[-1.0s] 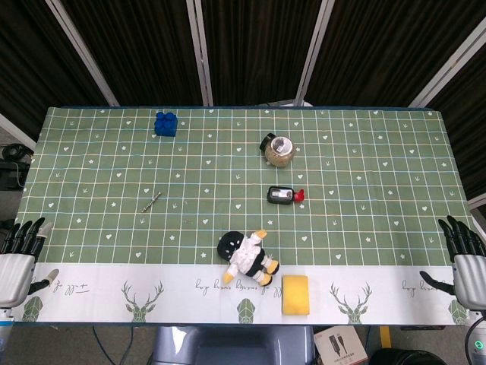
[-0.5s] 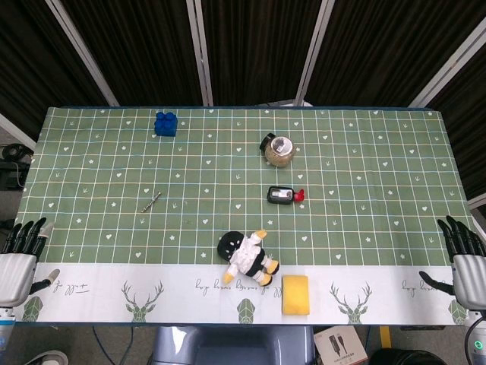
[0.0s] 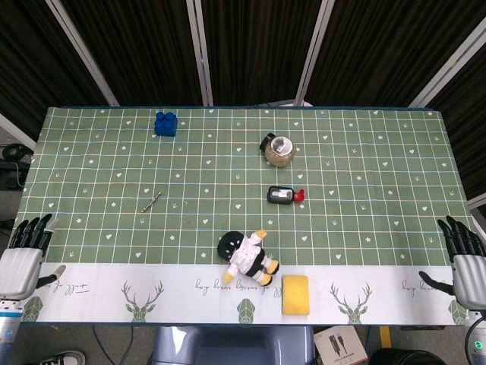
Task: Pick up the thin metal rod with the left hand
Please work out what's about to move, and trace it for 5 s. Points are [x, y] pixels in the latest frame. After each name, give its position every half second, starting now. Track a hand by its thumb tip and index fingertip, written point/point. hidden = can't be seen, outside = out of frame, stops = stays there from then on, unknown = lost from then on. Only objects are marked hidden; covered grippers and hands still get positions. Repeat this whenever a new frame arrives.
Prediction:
left robot hand: [64, 267]/[57, 220] [84, 238]/[79, 194] [125, 225]/[118, 184] [135, 219]/[131, 180] [150, 220]/[146, 182] [154, 217]/[151, 179] [146, 210]/[142, 174] [142, 206]/[138, 179] [137, 208]/[134, 186] [144, 210]/[140, 189] [148, 210]/[145, 193]

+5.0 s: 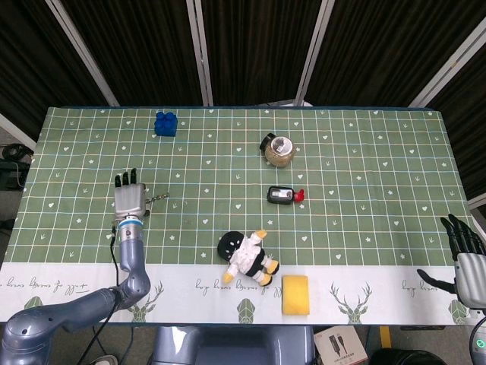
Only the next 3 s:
thin metal rod: [156, 198] [155, 195] [152, 182] [166, 196] hidden hidden hidden
left robot hand: [148, 210]/[145, 193] [146, 206]/[143, 191] [141, 189]/[142, 176] [158, 195]/[163, 186] [169, 215]/[174, 208] stops

